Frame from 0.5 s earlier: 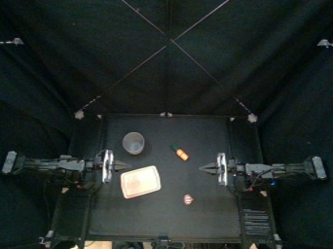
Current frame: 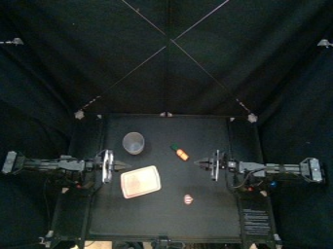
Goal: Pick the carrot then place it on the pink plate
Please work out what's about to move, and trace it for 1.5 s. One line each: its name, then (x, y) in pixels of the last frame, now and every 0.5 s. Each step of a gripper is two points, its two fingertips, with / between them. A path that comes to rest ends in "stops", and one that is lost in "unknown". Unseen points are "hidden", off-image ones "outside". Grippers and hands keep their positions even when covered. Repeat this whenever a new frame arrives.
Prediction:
right gripper: (194, 164)/(194, 162) (186, 160)/(190, 153) (180, 159)/(187, 148) (177, 159)/(185, 149)

